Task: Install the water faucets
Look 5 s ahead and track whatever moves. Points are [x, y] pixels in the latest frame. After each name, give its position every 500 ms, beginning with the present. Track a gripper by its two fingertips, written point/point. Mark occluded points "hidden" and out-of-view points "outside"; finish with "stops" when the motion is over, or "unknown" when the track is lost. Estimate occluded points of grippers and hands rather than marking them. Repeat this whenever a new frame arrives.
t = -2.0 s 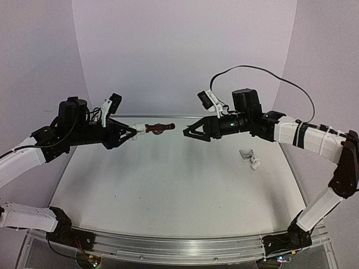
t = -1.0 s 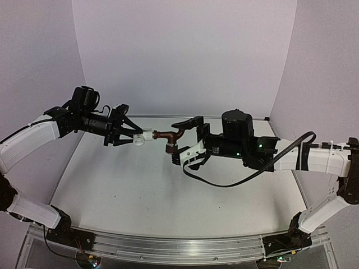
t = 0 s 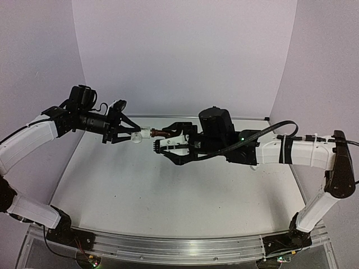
brown faucet: [167, 136] [165, 139] [162, 143] [160, 146] [164, 139] [178, 142] [179, 135] [172, 140] [170, 139] [167, 135] [164, 139]
white elbow pipe fitting: [141, 134] [139, 137] [138, 140] [136, 142] [137, 138] [155, 137] [159, 126] [151, 137] [147, 138] [144, 133] [141, 132]
left gripper: [141, 129]/[136, 137] [139, 132]/[136, 138] [138, 136]/[135, 140] [136, 139]/[135, 141] [136, 135]/[135, 137] [135, 137]/[134, 139] [142, 123]/[137, 141] [154, 121]/[146, 146] [156, 127]/[149, 143] [153, 123]/[144, 134] [151, 121]/[141, 131]
right gripper: [162, 129]/[159, 150] [164, 130]/[160, 152] [167, 131]/[161, 155] [170, 131]/[162, 157] [159, 135]/[156, 142] [173, 136]/[172, 140] [175, 129]/[173, 139] [168, 134]/[166, 144] [165, 135]/[163, 141] [161, 132]/[159, 138] [172, 130]/[175, 139]

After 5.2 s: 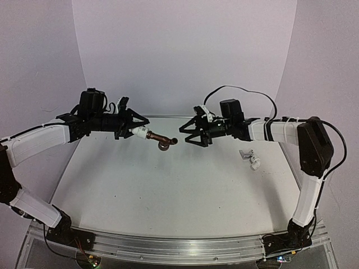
brown faucet: [163, 141] [159, 139] [155, 137] [153, 135] [153, 136] [153, 137] [150, 137] [151, 133] [149, 128] [148, 129] [149, 133]
white elbow pipe fitting: [140, 132] [136, 131] [133, 127] [130, 124] [130, 126] [130, 127] [130, 128] [129, 128] [126, 125] [125, 125] [128, 127]
left gripper: [150, 122]/[140, 131] [145, 122]/[136, 132] [143, 117]/[134, 126] [140, 114]/[131, 123] [139, 116]/[130, 125] [140, 118]/[130, 127] [141, 119]/[131, 128] [140, 118]/[129, 127] [135, 114]/[125, 124] [134, 114]/[124, 124] [138, 117]/[128, 127]
right gripper: [179, 129]/[185, 140] [164, 125]/[157, 150] [155, 128]/[151, 144] [161, 128]/[159, 132] [172, 124]/[169, 140] [160, 127]/[159, 152] [152, 132]/[151, 145] [155, 133]/[153, 143] [160, 127]/[158, 134] [160, 124]/[157, 131] [155, 129]/[153, 137]

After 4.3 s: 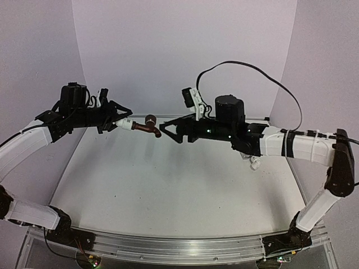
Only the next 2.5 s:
brown faucet: [148, 127] [149, 131] [150, 135] [147, 135] [151, 140] [204, 157]
white elbow pipe fitting: [124, 124] [126, 126] [129, 129] [126, 128] [128, 131] [187, 149]
left gripper: [133, 113]/[123, 123] [136, 116]/[126, 126] [139, 119]/[129, 129] [136, 119]/[126, 129] [139, 114]/[126, 130] [133, 113]/[118, 129]
right gripper: [163, 122]/[159, 128] [157, 127]/[155, 134] [151, 132]/[150, 140] [151, 132]/[149, 138] [156, 134]/[154, 138] [207, 151]/[205, 155]

